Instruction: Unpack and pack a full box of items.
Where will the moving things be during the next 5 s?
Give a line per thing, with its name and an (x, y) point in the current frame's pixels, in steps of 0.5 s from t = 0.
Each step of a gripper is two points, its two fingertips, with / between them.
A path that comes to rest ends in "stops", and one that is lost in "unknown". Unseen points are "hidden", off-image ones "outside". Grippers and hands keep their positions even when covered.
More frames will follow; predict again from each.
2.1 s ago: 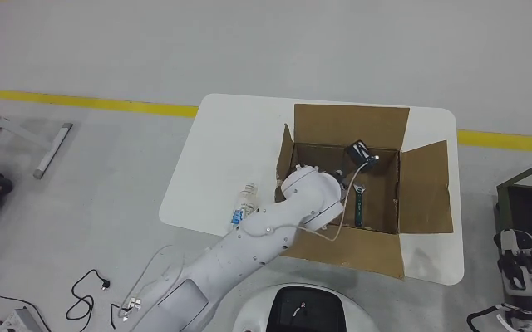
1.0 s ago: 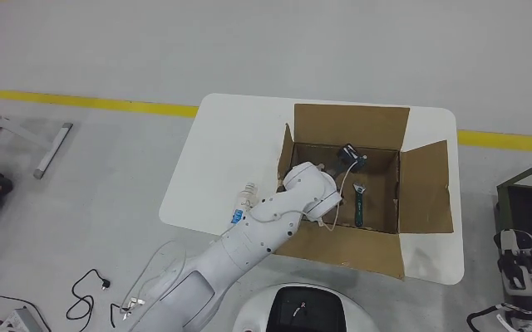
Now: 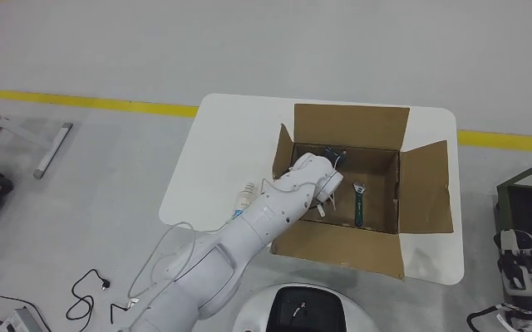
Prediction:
small white spray bottle: hidden hidden hidden hidden hidden (322, 133) (324, 134) (313, 129) (266, 120) (257, 139) (257, 166)
left gripper: (319, 190)/(301, 185) (317, 189)/(302, 185) (315, 188)/(304, 184) (318, 173)/(307, 168) (322, 155)/(310, 149) (325, 144)/(312, 137) (326, 145)/(315, 138) (314, 141)/(303, 133) (270, 134)/(258, 127) (261, 151)/(249, 146) (261, 174)/(249, 170)

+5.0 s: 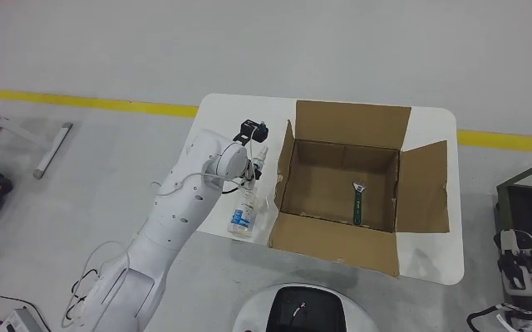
small white spray bottle: (257, 166) (254, 173) (251, 191) (249, 209) (243, 208) (214, 201) (217, 205) (215, 202) (211, 201) (207, 199) (207, 202)
left gripper: (261, 174)/(249, 170) (257, 183)/(245, 178) (254, 200)/(243, 196) (252, 218)/(240, 213) (247, 217)/(235, 212) (220, 206)/(208, 203) (223, 209)/(211, 206) (220, 206)/(208, 204) (217, 205)/(204, 202) (213, 203)/(201, 200) (212, 205)/(200, 203)

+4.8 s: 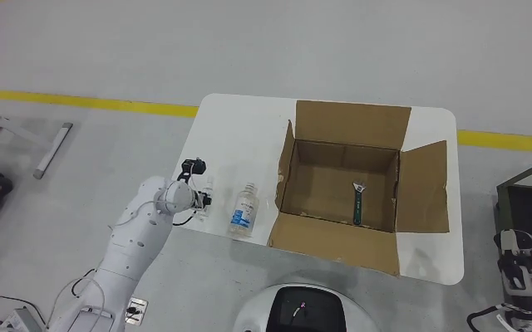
small white spray bottle: (205, 198) (209, 207) stops
left gripper: (211, 202)/(199, 199) (214, 210)/(202, 207) (217, 200)/(202, 199) (220, 190)/(201, 191) (221, 183)/(202, 185) (222, 178)/(203, 180) (222, 172)/(204, 175) stops
right gripper: (498, 238)/(508, 231) (498, 238)/(508, 231) (498, 238)/(508, 231) (498, 238)/(508, 231) (480, 222)/(490, 216) (457, 201)/(469, 197) (434, 180)/(447, 179) (421, 172)/(432, 170) (409, 166)/(418, 164) (368, 188)/(382, 182) (352, 188)/(369, 183)

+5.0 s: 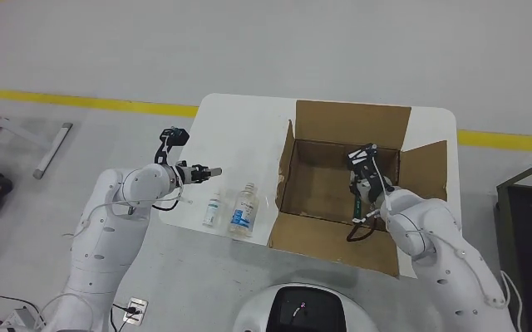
green-handled adjustable wrench: (358, 203) hidden hidden hidden hidden hidden hidden hidden hidden (372, 177) (405, 197)
right gripper: (352, 188)/(369, 183) (349, 191)/(368, 189) (348, 196)/(367, 194) (349, 201)/(367, 200) (350, 205)/(367, 204) (352, 205)/(364, 205) (354, 205)/(362, 205) (351, 203)/(359, 203) (355, 193)/(363, 193) (365, 178)/(372, 178) (401, 194)/(408, 194)

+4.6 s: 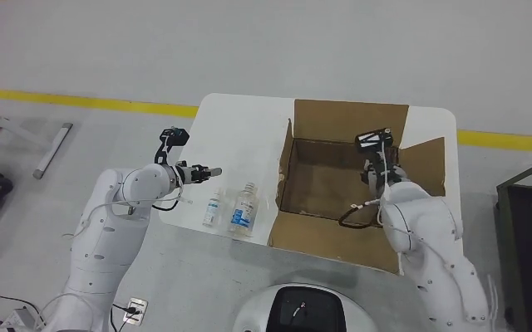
green-handled adjustable wrench: (372, 177) (413, 202) (455, 227) (447, 253) (433, 257) (428, 259) stops
right gripper: (367, 175)/(374, 175) (409, 199)/(417, 199) (452, 224)/(459, 224) (444, 249)/(451, 250) (430, 255)/(437, 256) (420, 257)/(434, 258) (434, 246)/(452, 244) (460, 225)/(473, 218) (462, 216)/(475, 208) (466, 205)/(480, 196) (471, 193)/(485, 184)

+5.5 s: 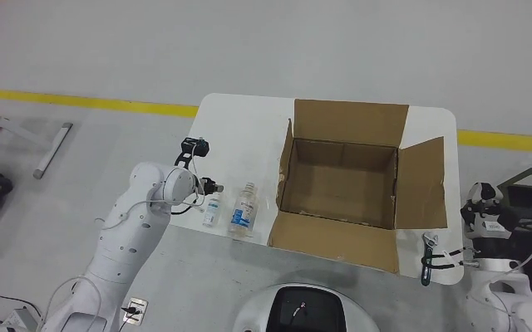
clear bottle with blue label: (244, 211) (244, 211) (244, 211) (244, 211) (244, 211) (244, 211) (246, 211) (244, 192) (240, 167) (244, 160) (257, 163)
left gripper: (224, 188)/(203, 188) (227, 189)/(205, 188) (242, 212)/(219, 208) (249, 217)/(225, 212) (258, 220)/(234, 214) (260, 219)/(234, 214) (256, 218)/(235, 214) (253, 201)/(233, 197) (251, 178)/(231, 176) (255, 174)/(234, 169) (269, 178)/(248, 173)

